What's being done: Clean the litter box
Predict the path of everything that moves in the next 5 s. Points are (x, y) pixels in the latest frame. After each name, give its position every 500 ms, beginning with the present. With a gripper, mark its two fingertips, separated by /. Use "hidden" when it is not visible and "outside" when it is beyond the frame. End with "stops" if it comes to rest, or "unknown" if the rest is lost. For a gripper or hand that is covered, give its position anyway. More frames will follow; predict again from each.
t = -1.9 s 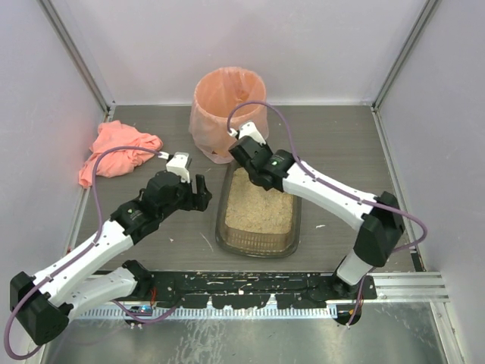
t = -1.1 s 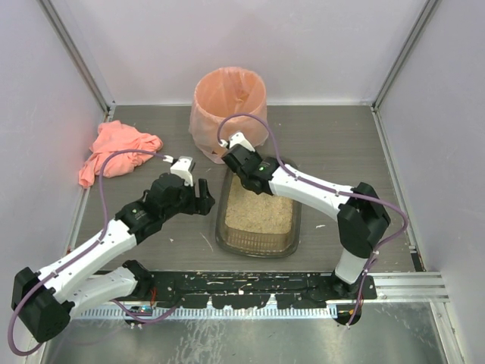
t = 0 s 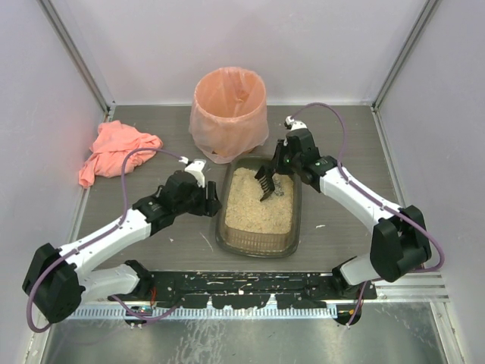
black slotted litter scoop: (267, 182) (261, 186) (252, 189) (253, 195) (258, 193) (268, 185) (269, 184) (269, 185) (269, 185) (268, 183) (268, 180)
robot's left gripper: (206, 202)/(221, 205) (220, 204)/(229, 206) (223, 204)/(229, 205) (216, 198)/(233, 203) (193, 178)/(217, 185) (167, 175)/(194, 182) (169, 176)/(195, 184) (172, 178)/(198, 186) (175, 180)/(200, 187) (179, 182)/(203, 189) (180, 183)/(205, 191)
robot's right gripper: (270, 166)/(274, 166) (267, 174)/(271, 175) (260, 181)/(263, 183) (266, 190)/(268, 192) (277, 190)/(279, 192) (291, 181)/(292, 184) (294, 182)/(294, 184) (297, 182)/(296, 185) (297, 182)/(297, 184) (292, 180)/(292, 183) (294, 177)/(295, 179)

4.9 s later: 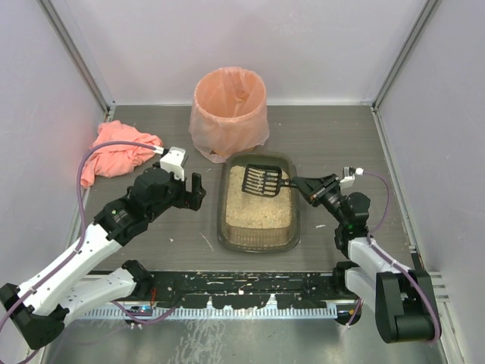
black slotted litter scoop: (267, 181) (274, 172) (275, 190) hidden (279, 207) (276, 214) (275, 216) (270, 211) (260, 210) (253, 212) (254, 216)
robot's left gripper: (180, 183)/(205, 190) (183, 185)/(207, 192) (201, 192)/(220, 197) (215, 204)/(230, 207) (221, 211)/(229, 213) (221, 213)/(228, 215) (222, 214)/(228, 215) (222, 213)/(228, 215) (223, 212)/(229, 214) (222, 212)/(228, 213) (223, 214)/(230, 216)
robot's right gripper: (294, 178)/(294, 180) (296, 165)/(298, 166) (276, 166)/(281, 164) (269, 176)/(273, 173) (265, 187)/(269, 185) (266, 195)/(271, 193) (272, 199)/(277, 198) (273, 196)/(278, 197) (264, 201)/(268, 202) (259, 201)/(262, 203) (266, 209)/(268, 211)

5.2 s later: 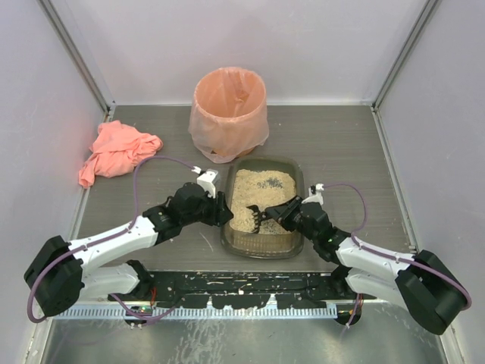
black slotted litter scoop: (255, 218) (254, 217) (253, 216) (255, 211) (261, 205) (268, 200) (269, 197) (271, 197) stops
robot's left gripper: (223, 211)/(233, 214) (222, 211)/(232, 214) (221, 210)/(233, 214) (216, 206)/(234, 211) (197, 187)/(218, 194) (189, 190)/(211, 197) (187, 188)/(209, 196) (183, 186)/(205, 194) (182, 185)/(205, 193) (179, 185)/(202, 192) (177, 186)/(201, 193)
robot's right gripper: (266, 210)/(268, 212) (261, 204)/(264, 207) (265, 207)/(267, 210) (270, 204)/(272, 207) (285, 194)/(286, 197) (289, 193)/(289, 196) (292, 191)/(292, 194) (296, 189)/(296, 192) stops

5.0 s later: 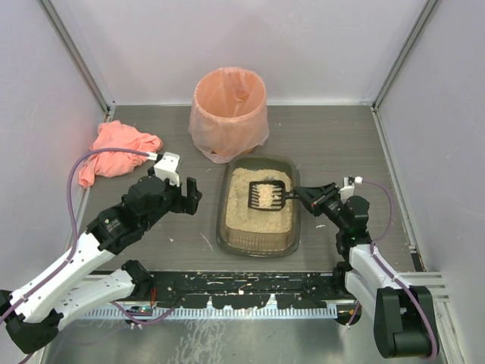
black slotted litter scoop: (272, 195) (272, 194) (271, 192) (271, 184) (271, 145) (261, 99) (252, 76) (242, 75) (256, 75) (275, 125) (277, 188)
robot's left gripper: (177, 186)/(200, 193) (175, 185)/(199, 193) (172, 186)/(196, 193) (158, 186)/(184, 193) (152, 189)/(180, 195) (150, 189)/(178, 195) (147, 194)/(175, 200) (146, 194)/(174, 200) (143, 194)/(174, 200) (135, 194)/(167, 195) (130, 197)/(162, 194)
robot's right gripper: (295, 188)/(296, 190) (298, 185)/(298, 188) (297, 184)/(297, 187) (295, 177)/(296, 180) (297, 139)/(298, 142) (285, 90)/(286, 93) (267, 59)/(270, 60) (232, 72)/(235, 68) (264, 54)/(269, 52) (298, 117)/(303, 117) (287, 178)/(291, 178)

